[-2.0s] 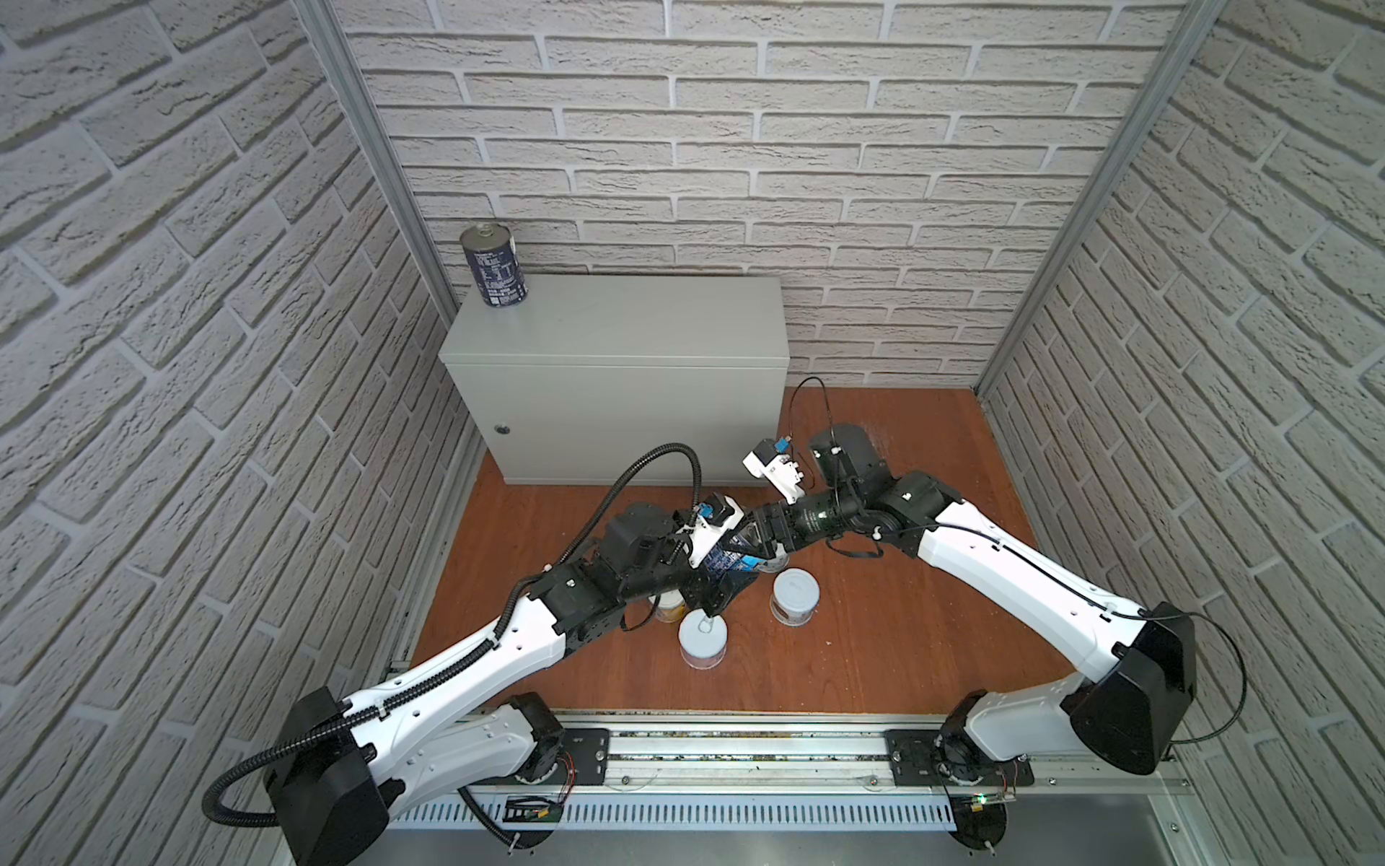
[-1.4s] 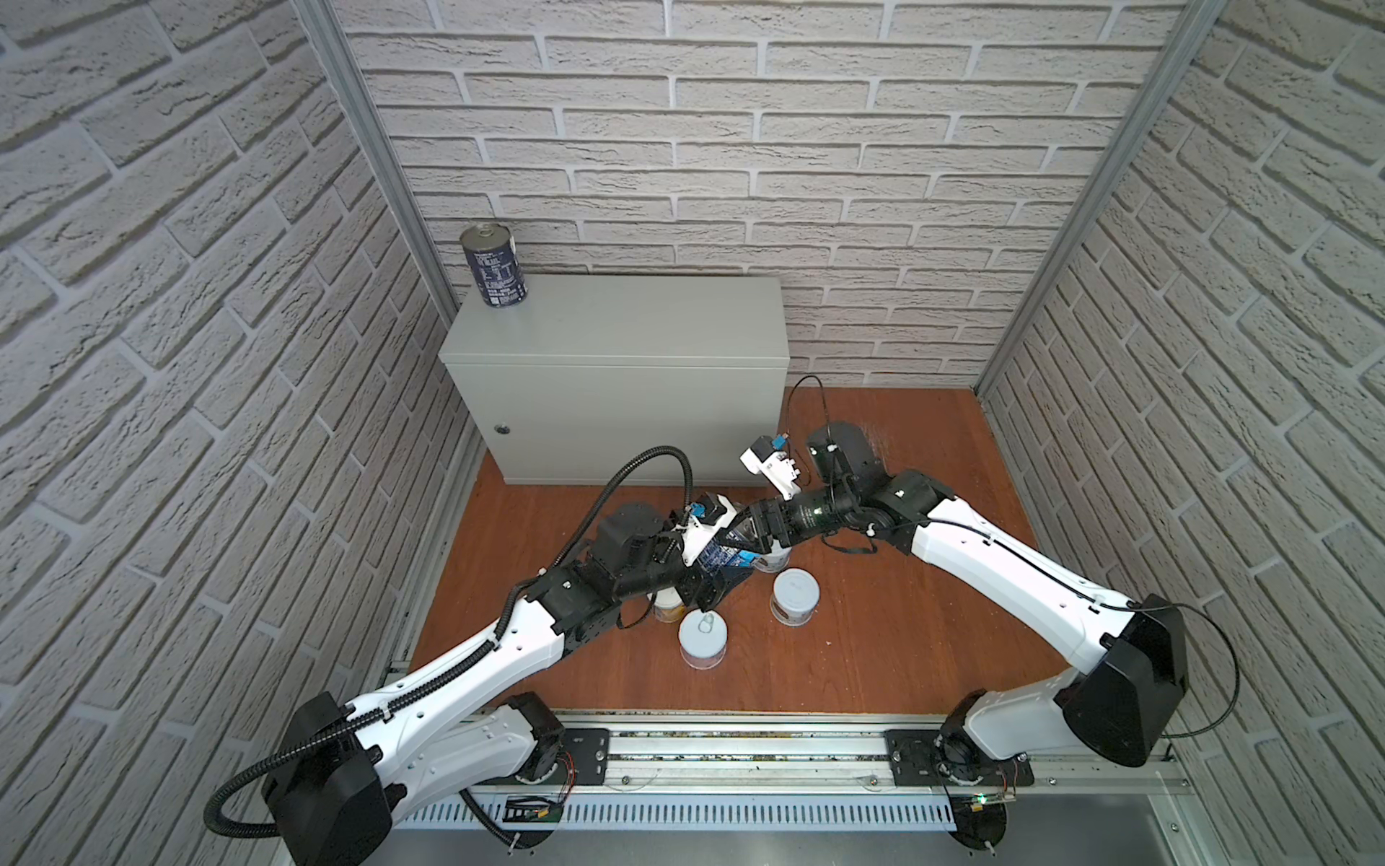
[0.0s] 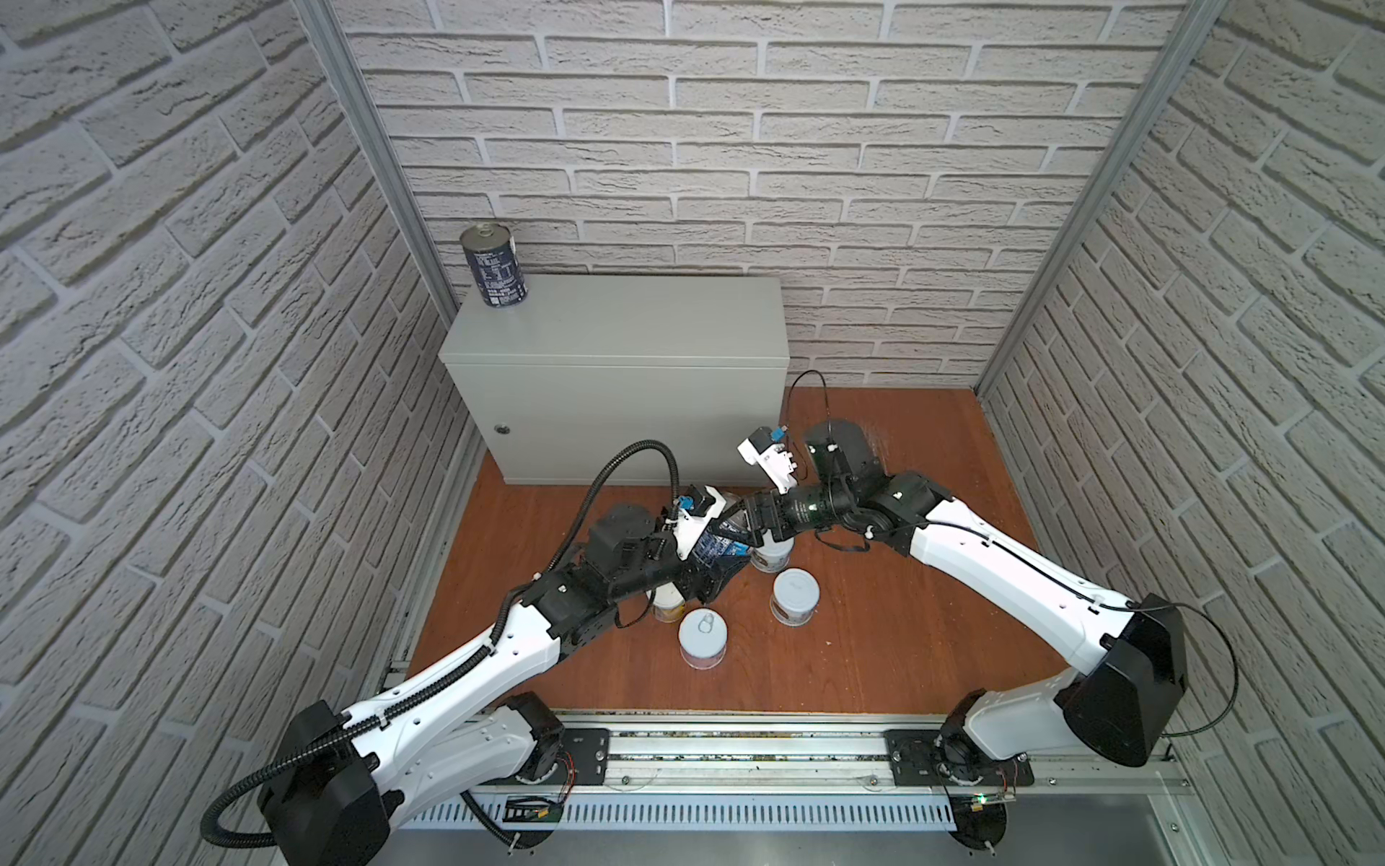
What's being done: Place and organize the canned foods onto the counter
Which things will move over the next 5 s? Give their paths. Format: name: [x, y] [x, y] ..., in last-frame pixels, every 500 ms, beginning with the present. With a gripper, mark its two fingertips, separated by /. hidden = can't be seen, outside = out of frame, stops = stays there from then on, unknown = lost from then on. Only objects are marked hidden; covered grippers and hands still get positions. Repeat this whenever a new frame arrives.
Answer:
blue labeled soup can: [721, 546] [704, 537] [687, 529] [666, 515] [636, 491] [586, 452] [546, 363] [504, 304] [472, 284] [448, 277] [462, 287]
left gripper: [740, 563]/[710, 535] [723, 555]/[691, 531] [705, 548]/[673, 528] [684, 533]/[650, 519] [658, 507]/[619, 500] [610, 463]/[567, 461] [573, 372]/[527, 371] [534, 315]/[485, 315] [503, 294]/[454, 298] [478, 284]/[431, 292] [490, 292]/[443, 300]
right gripper: [712, 528]/[740, 541] [736, 523]/[763, 545] [760, 518]/[785, 548] [778, 520]/[802, 555] [786, 530]/[811, 569] [773, 548]/[805, 585] [776, 554]/[810, 592] stops

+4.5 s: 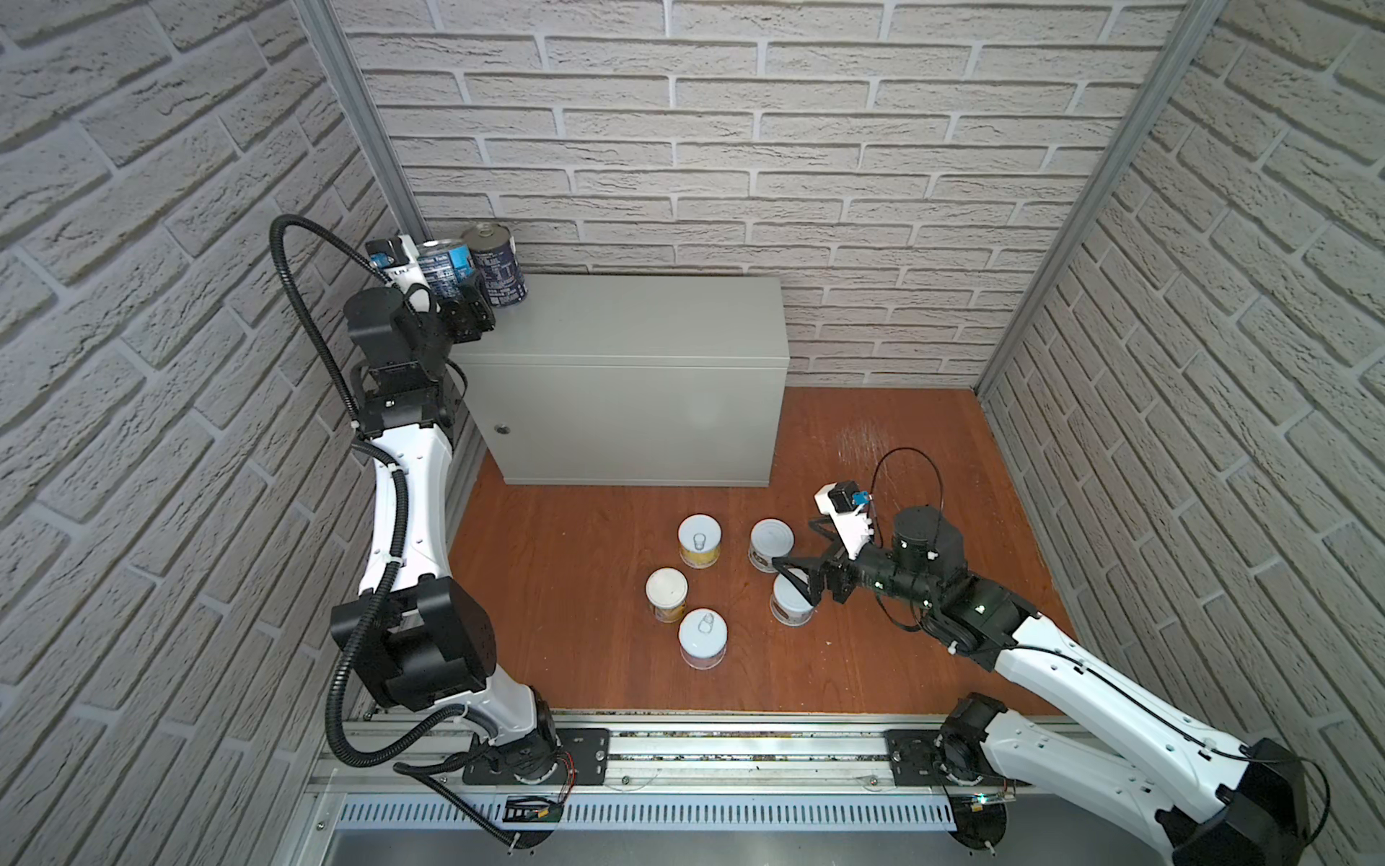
blue labeled soup can: [448, 277] [462, 287] [470, 294] [474, 299] [491, 299] stops
left gripper: [478, 284]/[431, 292] [490, 292]/[443, 300] [498, 299]/[450, 307] [502, 303]/[454, 310] [522, 305]/[470, 310] [522, 301]/[470, 307] [523, 306]/[468, 311] [524, 311]/[467, 315] [526, 316]/[465, 318] [522, 328]/[459, 333] [529, 379]/[470, 388]

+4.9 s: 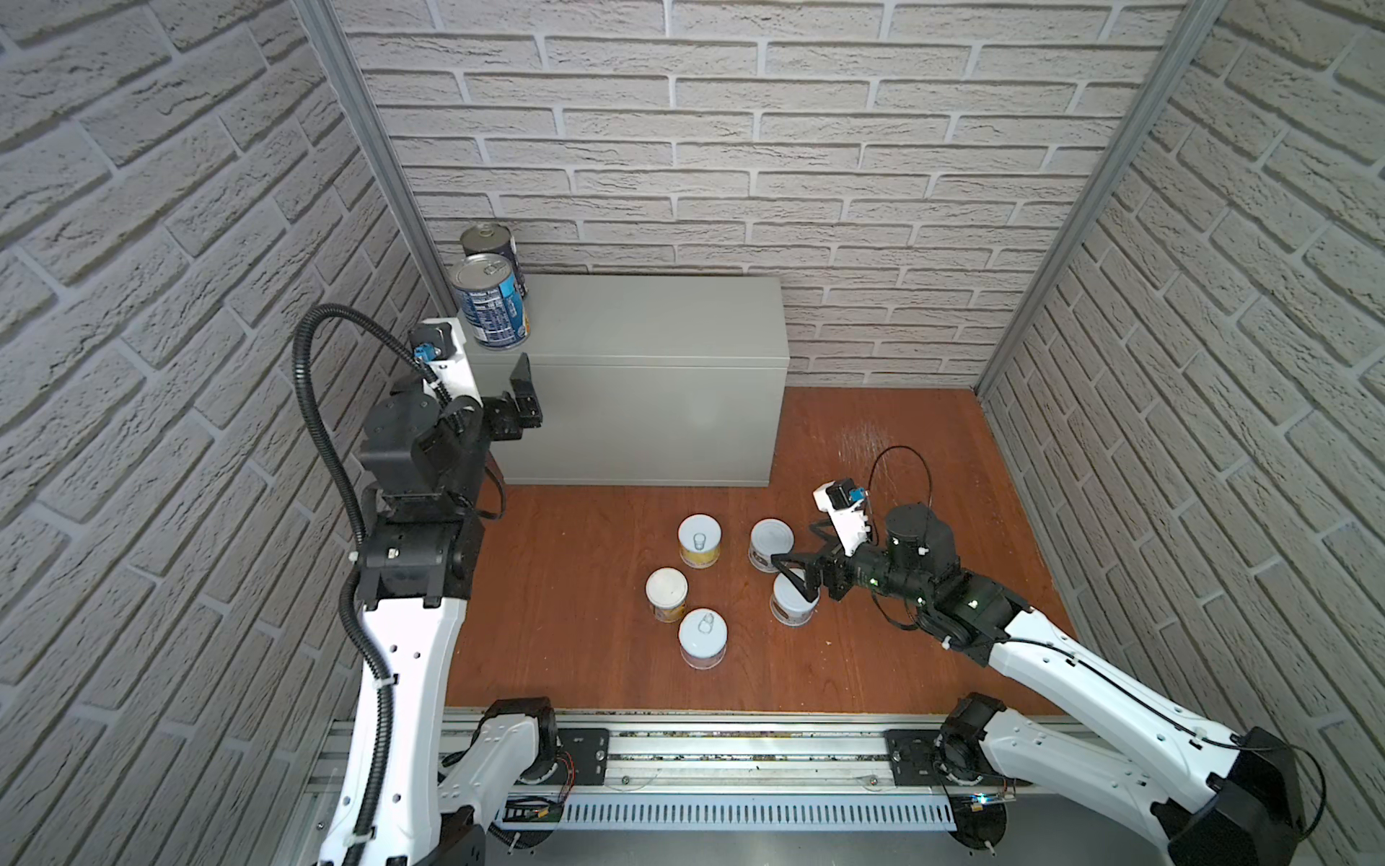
left gripper: [524, 357]/[461, 366] [552, 468]/[506, 476] [582, 537]/[556, 543] [586, 548]/[563, 552] [602, 552]/[578, 552] [634, 561]/[612, 551] [663, 570]/[648, 556] [675, 573]/[661, 555] [686, 579]/[673, 557] [688, 586]/[674, 561] [686, 592]/[667, 568]
right gripper: [773, 556]/[809, 598] [753, 550]/[790, 585] [701, 569]/[729, 598] [677, 574]/[703, 602] [696, 580]/[722, 613] [716, 579]/[743, 615] [735, 584]/[763, 624] stops

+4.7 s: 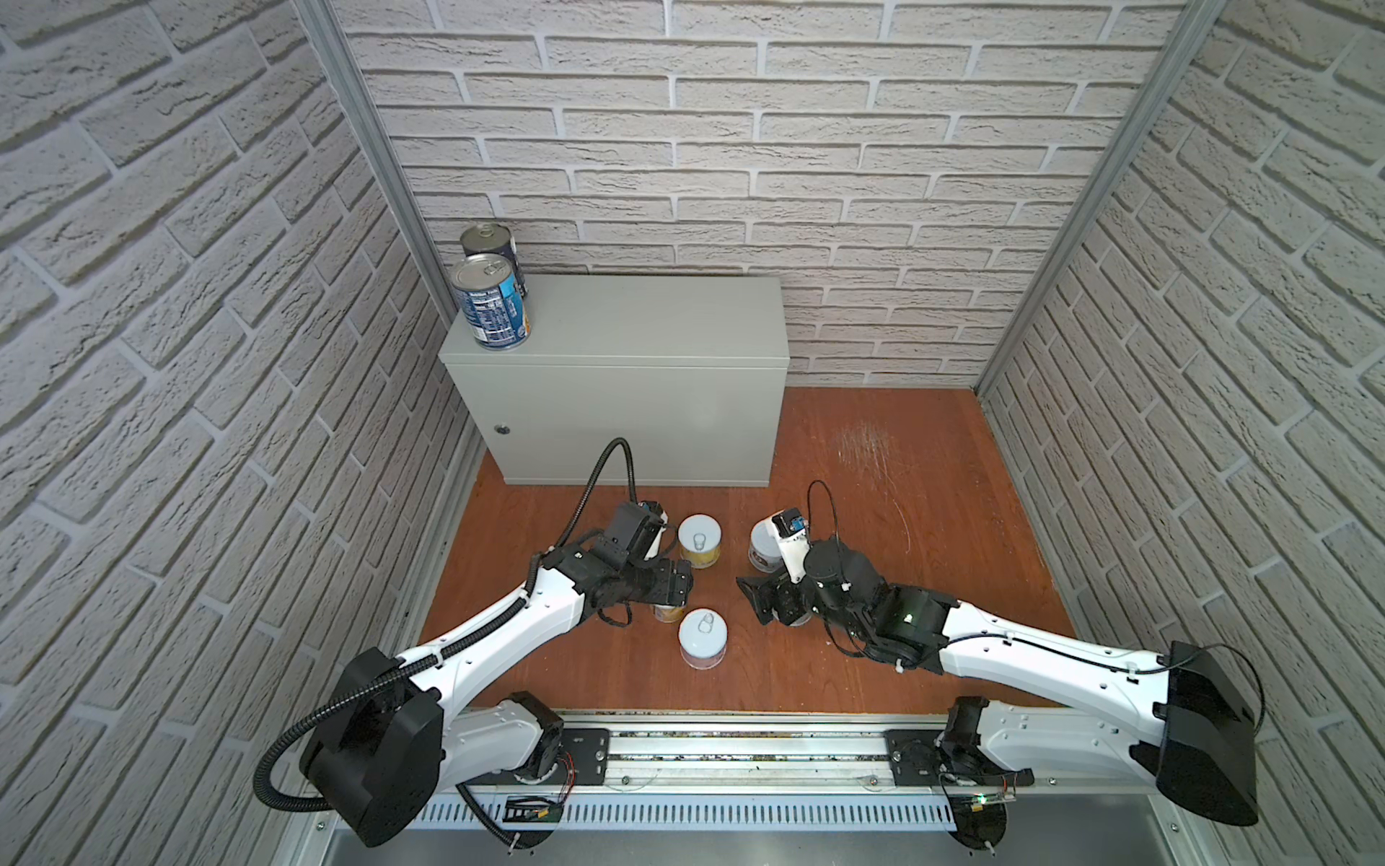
yellow can with white plastic lid: [667, 593] [667, 593] [665, 593] [663, 593] [665, 585] [673, 567] [681, 562] [686, 567] stops
left gripper: [688, 589]/[673, 563] [685, 594]/[664, 571] [682, 594]/[659, 574] [679, 592]/[657, 574] [679, 582]/[660, 564] [684, 559]/[672, 541] [689, 553]/[681, 533] stops
right gripper: [738, 580]/[764, 621] [735, 579]/[761, 620] [733, 577]/[759, 619] [732, 576]/[758, 618] [729, 574]/[756, 615] [725, 573]/[753, 614] [709, 598]/[739, 636] [690, 601]/[720, 637] [681, 593]/[713, 631] [680, 589]/[711, 626] [681, 585]/[711, 620]

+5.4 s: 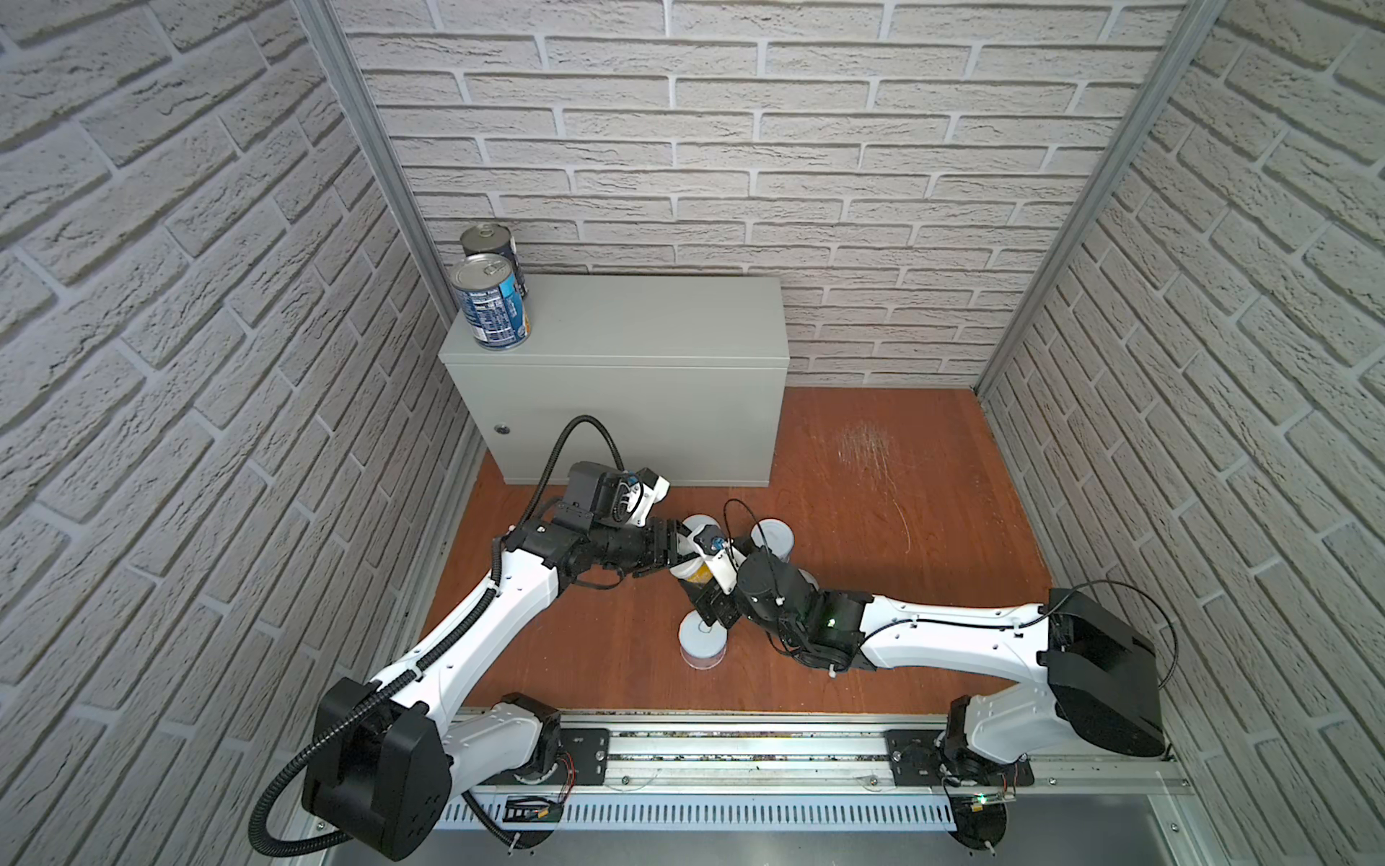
yellow can with white plastic lid: [692, 572] [690, 568] [686, 565] [686, 565] [689, 562] [696, 559] [702, 557] [710, 523] [719, 482] [717, 424] [707, 356]
left gripper: [690, 561]/[690, 537] [687, 559]/[688, 531] [682, 559]/[684, 528] [681, 559]/[683, 527] [676, 557]/[673, 527] [666, 528]/[639, 510] [649, 523]/[613, 514] [635, 533]/[601, 528] [622, 543]/[592, 544] [612, 546]/[585, 550] [605, 544]/[579, 550]
right gripper: [682, 582]/[710, 615] [681, 579]/[709, 603] [679, 578]/[707, 591] [680, 578]/[706, 583] [683, 575]/[707, 575] [689, 572]/[713, 568] [694, 570]/[719, 564] [698, 539]/[729, 534] [702, 500]/[740, 497] [697, 442]/[740, 441] [686, 369]/[733, 371]

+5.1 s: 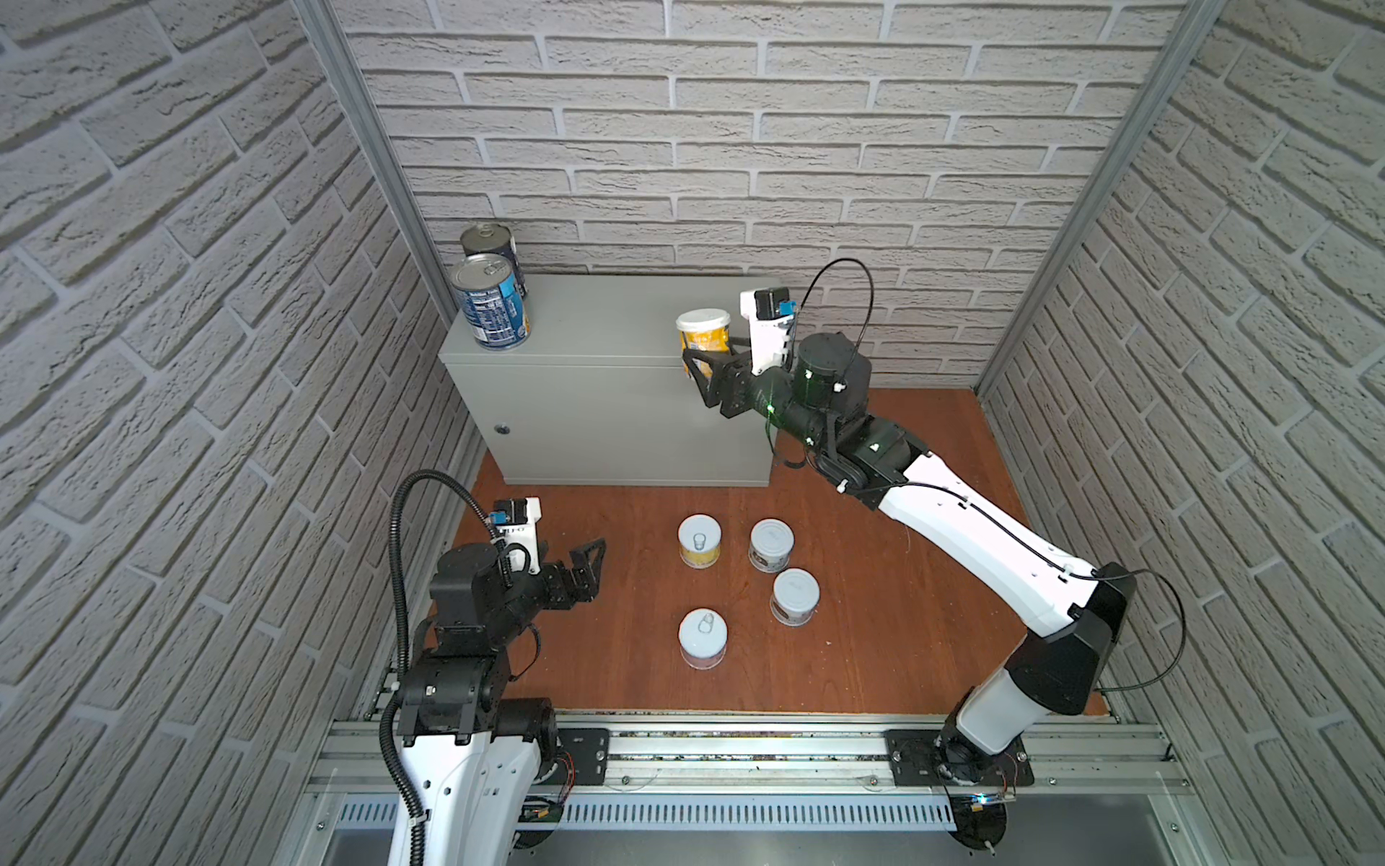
yellow can with white plastic lid: [706, 342] [766, 260] [783, 242] [765, 272] stops
right gripper: [684, 355]/[731, 357] [742, 273]/[792, 279] [764, 249]/[807, 255] [745, 277]/[785, 283] [741, 281]/[780, 288] [736, 285]/[779, 296] [744, 300]/[785, 312] [778, 332]/[815, 350] [809, 386]/[843, 408] [806, 500]/[835, 517] [799, 559]/[824, 574]

